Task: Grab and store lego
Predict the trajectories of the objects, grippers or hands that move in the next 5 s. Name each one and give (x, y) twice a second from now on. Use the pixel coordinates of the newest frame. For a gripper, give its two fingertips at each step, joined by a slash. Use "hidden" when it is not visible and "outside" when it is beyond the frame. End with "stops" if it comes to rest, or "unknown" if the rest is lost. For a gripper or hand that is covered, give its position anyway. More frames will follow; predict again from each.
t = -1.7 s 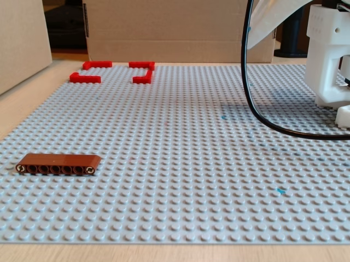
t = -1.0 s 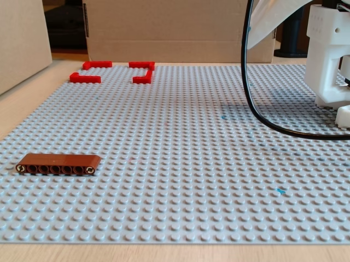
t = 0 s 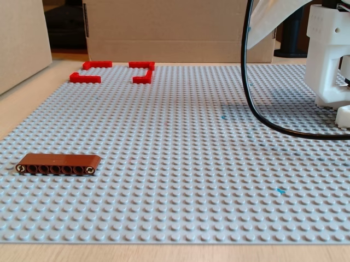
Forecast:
white robot gripper: (246, 48)/(249, 44) (241, 55)/(243, 51) (235, 62)/(237, 58) (224, 57)/(226, 53) (201, 51)/(204, 47) (133, 62)/(138, 59) (72, 96)/(78, 91) (63, 133)/(70, 126) (66, 145)/(73, 137) (59, 143)/(69, 134) (50, 152)/(63, 142)

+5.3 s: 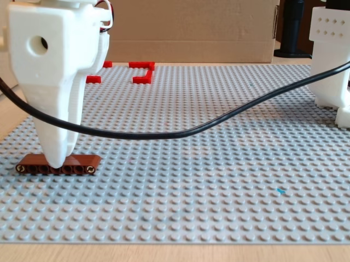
brown Lego Technic beam: (58, 164) (58, 164) (57, 165) (58, 165) (57, 160) (47, 144) (30, 70) (38, 47) (52, 35) (72, 38) (96, 50)
white robot gripper: (56, 166)/(68, 156) (56, 166)/(68, 156) (58, 169)/(72, 153) (64, 176)/(77, 156) (64, 172)/(76, 153) (52, 156)/(65, 139) (29, 79)/(46, 70) (38, 54)/(52, 47) (55, 42)/(65, 36) (76, 44)/(83, 38) (99, 54)/(105, 50)

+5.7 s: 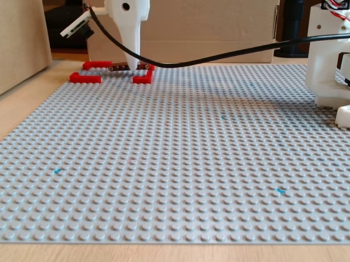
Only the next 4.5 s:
white robot gripper: (133, 69)/(136, 65) (128, 62)/(131, 58) (123, 55)/(127, 50) (112, 44)/(117, 39) (133, 28)/(137, 24) (207, 19)/(209, 16) (256, 22)/(258, 19) (248, 37)/(251, 33) (247, 49)/(249, 44) (247, 49)/(249, 44)

